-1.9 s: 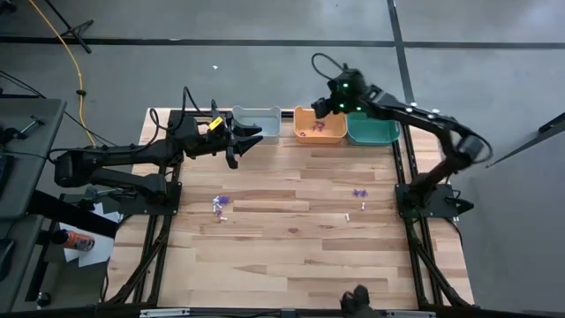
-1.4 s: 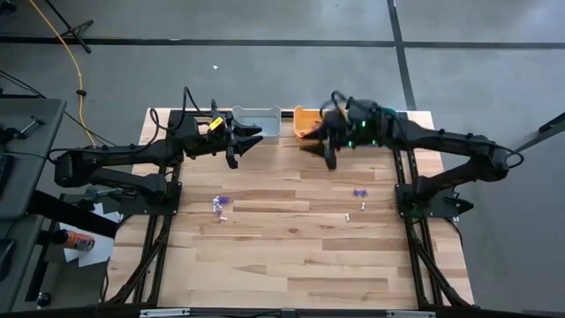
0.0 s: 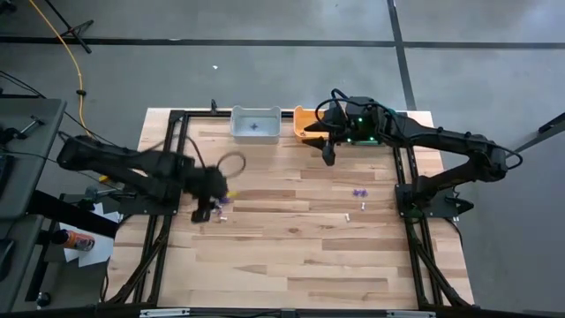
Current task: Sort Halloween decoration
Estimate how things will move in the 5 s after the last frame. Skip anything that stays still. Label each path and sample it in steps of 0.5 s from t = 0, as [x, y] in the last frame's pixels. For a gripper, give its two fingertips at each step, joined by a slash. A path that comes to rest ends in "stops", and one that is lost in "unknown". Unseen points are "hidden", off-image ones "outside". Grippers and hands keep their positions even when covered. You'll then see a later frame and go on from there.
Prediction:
robot's left gripper: [221, 201]/[219, 209] [215, 207]/[214, 215] [218, 208]/[217, 216] [219, 211]/[218, 216] [218, 218]/[218, 218] [241, 175]/[241, 175] [268, 130]/[268, 130] [270, 133]/[270, 133] [291, 111]/[291, 111] [305, 116]/[305, 116] [302, 124]/[302, 124]
robot's right gripper: [303, 141]/[306, 131] [305, 141]/[307, 131] [305, 142]/[307, 132] [305, 142]/[307, 132] [305, 142]/[307, 132] [305, 141]/[307, 131] [300, 138]/[301, 127] [300, 137]/[301, 126] [297, 121]/[300, 109] [299, 109]/[303, 99] [299, 110]/[303, 100]

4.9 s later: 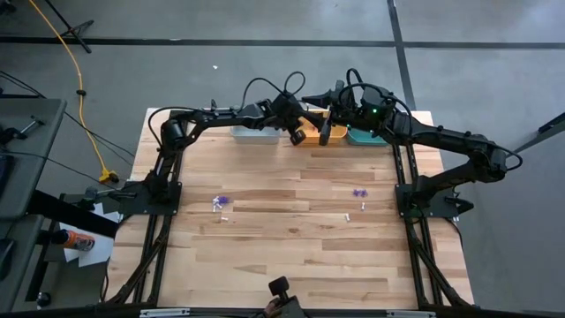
robot's left gripper: [301, 124]/[301, 124] [302, 122]/[304, 126] [276, 93]/[281, 100] [267, 120]/[270, 127] [254, 134]/[255, 143] stops
robot's right gripper: [299, 110]/[303, 100] [299, 111]/[303, 100] [301, 106]/[305, 95] [301, 115]/[304, 104] [301, 143]/[301, 133] [301, 141]/[300, 132] [351, 180]/[359, 175] [358, 209]/[367, 207] [359, 205]/[369, 205] [361, 206]/[370, 207] [365, 206]/[365, 206]

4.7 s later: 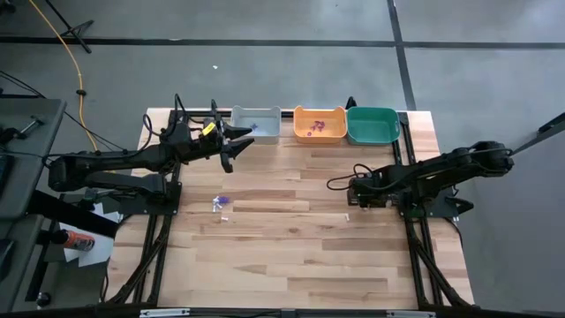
robot's left gripper: [252, 131]/[255, 139] [253, 131]/[255, 139] [252, 130]/[254, 138] [255, 138]/[255, 146] stops
robot's right gripper: [363, 206]/[369, 207] [365, 207]/[365, 207] [330, 195]/[330, 195] [308, 148]/[308, 148] [306, 143]/[306, 143] [306, 143]/[306, 143] [312, 126]/[312, 126] [359, 112]/[360, 112] [355, 131]/[355, 131] [355, 131]/[358, 131] [350, 108]/[359, 108]

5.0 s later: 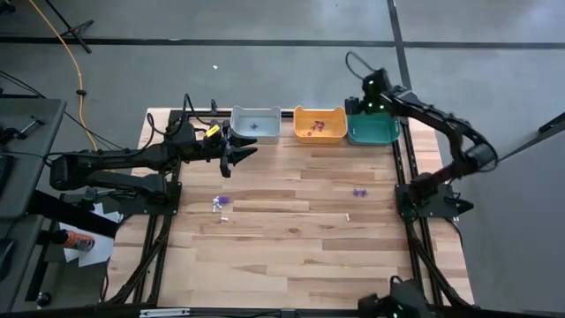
robot's left gripper: [257, 141]/[258, 149] [257, 142]/[258, 150] [257, 142]/[258, 150] [258, 144]/[258, 151] [258, 150]/[258, 150] [257, 145]/[257, 150] [227, 189]/[225, 201] [222, 214]/[221, 226] [225, 214]/[224, 225] [225, 219]/[224, 223] [226, 219]/[226, 219]
robot's right gripper: [350, 108]/[359, 108] [316, 129]/[318, 124] [308, 152]/[308, 151] [309, 149]/[309, 148] [309, 149]/[309, 149] [309, 149]/[309, 149] [309, 151]/[309, 151] [309, 153]/[309, 153] stops

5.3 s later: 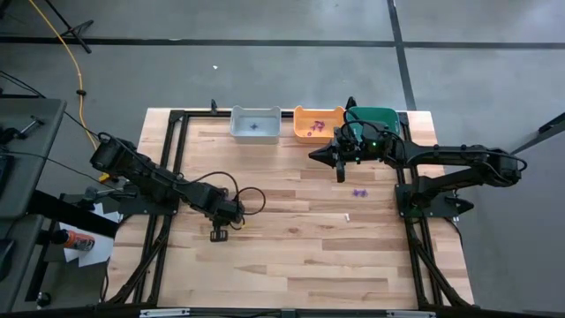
robot's left gripper: [226, 219]/[226, 219] [232, 216]/[232, 216] [271, 182]/[271, 182] [278, 133]/[278, 133] [274, 128]/[274, 128] [275, 126]/[275, 126] [304, 124]/[304, 124] [347, 121]/[347, 121] [358, 125]/[358, 125] [352, 122]/[355, 126] [346, 101]/[351, 110]
robot's right gripper: [309, 156]/[309, 156] [309, 156]/[309, 156] [309, 155]/[309, 155] [309, 147]/[309, 147] [310, 139]/[310, 139] [311, 137]/[311, 137] [326, 108]/[326, 108] [333, 95]/[333, 95] stops

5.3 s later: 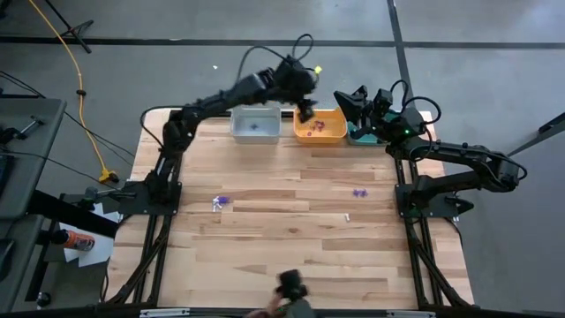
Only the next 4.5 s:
small white bone: [347, 217] [347, 217] [347, 217] [347, 217] hidden hidden hidden hidden hidden [289, 146]
robot's left gripper: [310, 94]/[314, 102] [289, 117]/[292, 123] [267, 146]/[267, 154] [261, 137]/[261, 145] stops
robot's right gripper: [335, 93]/[335, 93] [331, 99]/[331, 99] [319, 127]/[319, 127] [327, 173]/[331, 169] [346, 215]/[355, 214] [342, 222]/[352, 220] [345, 220]/[351, 218] [347, 218]/[348, 218] [304, 180]/[304, 180] [290, 148]/[290, 148]

